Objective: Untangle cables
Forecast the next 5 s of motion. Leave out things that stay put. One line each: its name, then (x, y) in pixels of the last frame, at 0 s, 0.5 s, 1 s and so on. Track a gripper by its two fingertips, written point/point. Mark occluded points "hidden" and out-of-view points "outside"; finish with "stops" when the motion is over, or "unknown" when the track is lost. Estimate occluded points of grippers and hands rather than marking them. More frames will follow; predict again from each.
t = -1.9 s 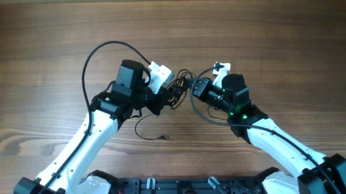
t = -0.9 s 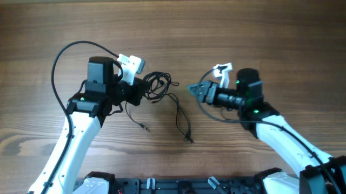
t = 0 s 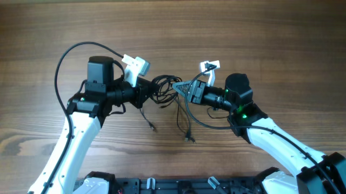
thick black cable: (167, 91) (148, 86) (129, 82) (126, 77) (173, 73) (173, 73) (173, 73) (172, 74) (168, 68) (168, 70) (165, 72)
black USB cable: (173, 102) (156, 97) (138, 92) (134, 87) (174, 84) (174, 84) (174, 84) (174, 85) (170, 81) (168, 84) (165, 89)
thin black cable: (160, 99) (146, 94) (131, 88) (131, 81) (175, 73) (175, 73) (175, 73) (175, 74) (172, 70) (167, 63) (163, 63)
robot's left gripper: (158, 86)/(158, 87) (164, 91)/(164, 91) (119, 80)/(120, 80) (139, 74)/(145, 75) (139, 76)/(153, 73) (129, 85)/(151, 77) (108, 73)/(130, 60) (108, 76)/(130, 62) (116, 77)/(137, 64) stops
robot's right gripper: (173, 85)/(177, 86) (184, 78)/(184, 78) (224, 66)/(224, 66) (221, 69)/(223, 72) (219, 69)/(224, 72) (220, 49)/(239, 50) (166, 73)/(183, 59) (168, 71)/(173, 57) (167, 52)/(167, 52) (161, 76)/(174, 63) (161, 54)/(177, 46)

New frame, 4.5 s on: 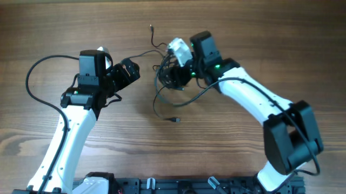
thick black cable: (168, 70) (165, 72) (163, 75) (169, 79) (182, 83) (186, 85) (200, 82) (218, 78) (219, 81) stops
black USB cable: (168, 84) (165, 89) (162, 93) (169, 96) (183, 97) (186, 97) (198, 95) (214, 92) (216, 94) stops
thin black cable: (167, 63) (163, 63) (158, 64) (167, 64) (184, 62) (188, 62) (205, 60) (228, 61) (229, 75) (237, 82) (239, 84)
robot's left gripper: (117, 80)/(138, 67) (117, 79)/(138, 66) (131, 85)/(151, 73) (158, 89)/(167, 84) (148, 79)/(163, 78) (176, 82)/(188, 87) (115, 79)/(116, 79) (187, 83)/(209, 93) (162, 80)/(187, 81) (159, 81)/(183, 82) (160, 83)/(185, 84)
robot's right gripper: (161, 76)/(174, 63) (161, 54)/(177, 46) (158, 53)/(159, 53) (168, 39)/(168, 38) (192, 27)/(192, 27) (188, 27)/(188, 27) (275, 21)/(276, 21) (249, 32)/(249, 32) (252, 55)/(276, 62) (263, 86)/(288, 101) (226, 75)/(238, 70)

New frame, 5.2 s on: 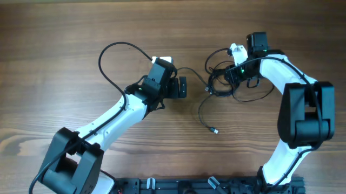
thick black cable: (221, 82) (210, 73) (199, 65) (208, 55) (221, 53) (192, 77) (182, 86) (182, 83) (181, 69) (203, 75) (230, 87)
black USB cable: (217, 94) (208, 84) (199, 74) (199, 67) (189, 74) (163, 93) (160, 97) (159, 98) (159, 86) (171, 96) (186, 111)
thin black cable: (238, 84) (223, 83) (208, 82) (198, 81) (172, 81) (135, 84) (135, 85) (135, 85) (118, 80) (117, 88) (122, 100)
robot's left gripper: (161, 83)/(185, 84) (156, 78)/(181, 78) (164, 66)/(187, 72) (194, 82)/(199, 84) (143, 91)/(144, 91) (81, 77)/(81, 77) (110, 62)/(110, 62) (110, 66)/(110, 66) (81, 76)/(81, 76) (40, 99)/(40, 99) (73, 86)/(83, 65)
robot's right gripper: (226, 78)/(235, 76) (222, 78)/(222, 78) (205, 65)/(205, 64) (193, 36)/(193, 36) (290, 11)/(290, 11) (300, 48)/(306, 55) (178, 77)/(188, 74) (140, 85)/(147, 89) (167, 67)/(167, 67) (316, 81)/(316, 81) (283, 65)/(283, 66)

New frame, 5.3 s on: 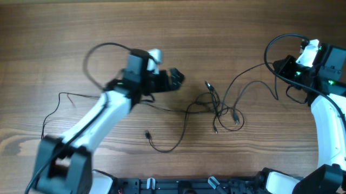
thick black cable: (246, 94) (254, 93) (269, 109) (275, 121) (275, 118) (288, 106) (323, 90) (344, 92) (344, 107) stops
black USB cable: (195, 120) (173, 107) (146, 102) (138, 103) (138, 103) (138, 103) (138, 103) (139, 103) (144, 98) (149, 92) (150, 89)
thin black cable: (124, 107) (102, 98) (86, 96) (84, 99) (84, 99) (84, 99) (84, 99) (84, 99) (88, 98) stops
robot's left gripper: (162, 80)/(183, 78) (204, 108)/(204, 108) (109, 74)/(109, 74) (111, 74)/(111, 74) (112, 76)/(112, 76) (112, 76)/(112, 76) (112, 78)/(112, 78) (112, 78)/(112, 78) (143, 62)/(143, 62) (158, 66)/(158, 66) (155, 54)/(155, 54)
robot's right gripper: (275, 64)/(275, 64) (274, 65)/(274, 66) (335, 99)/(336, 99) (290, 92)/(304, 116) (291, 112)/(295, 122) (338, 46)/(338, 46) outside outside (217, 67)/(233, 69) (178, 87)/(186, 63) (153, 89)/(155, 64)

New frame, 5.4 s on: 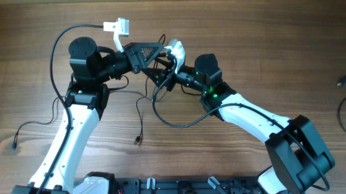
black USB cable: (150, 86) (180, 68) (187, 71) (200, 73) (211, 73) (258, 74) (285, 66) (306, 56) (328, 46) stops
thin black cable: (89, 99) (105, 94) (112, 94) (117, 95) (115, 97) (93, 106) (95, 109) (103, 111) (111, 113) (137, 88) (163, 62)
robot's left gripper: (162, 46)/(162, 46) (141, 61)/(154, 54) (146, 66)/(163, 65) (169, 77)/(181, 91) (169, 84)/(169, 84) (95, 70)/(95, 70) (144, 71)/(144, 71) (147, 72)/(147, 72) (147, 72)/(147, 72) (187, 16)/(187, 16) outside
robot's right gripper: (143, 69)/(152, 56) (181, 37)/(181, 37) (181, 59)/(180, 59) (197, 51)/(197, 50) (207, 41)/(207, 41) (305, 42)/(305, 42) outside outside (325, 13)/outside (310, 13)/(334, 32) (284, 14)/(310, 28)

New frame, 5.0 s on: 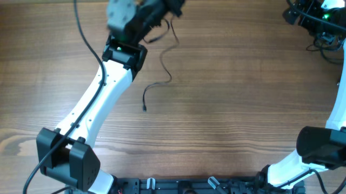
thin black cable: (163, 62) (165, 84) (165, 85) (167, 86) (180, 86) (192, 86) (200, 86) stops
robot's left gripper: outside (160, 69)/(160, 69) (93, 88)/(112, 70) (81, 94)/(98, 74) (84, 94)/(101, 73) (85, 96)/(102, 76) (114, 64)/(139, 56) (83, 115)/(110, 105) (80, 121)/(106, 109) (81, 125)/(107, 112) (81, 125)/(107, 112)
robot's right gripper: (284, 14)/(310, 28) (239, 42)/(262, 50) (179, 65)/(193, 65) (128, 95)/(128, 95) (123, 96)/(123, 96) (174, 71)/(180, 70) (252, 97)/(283, 100) (266, 73)/(300, 78) (255, 95)/(286, 89) (240, 91)/(259, 96) (207, 77)/(218, 78)

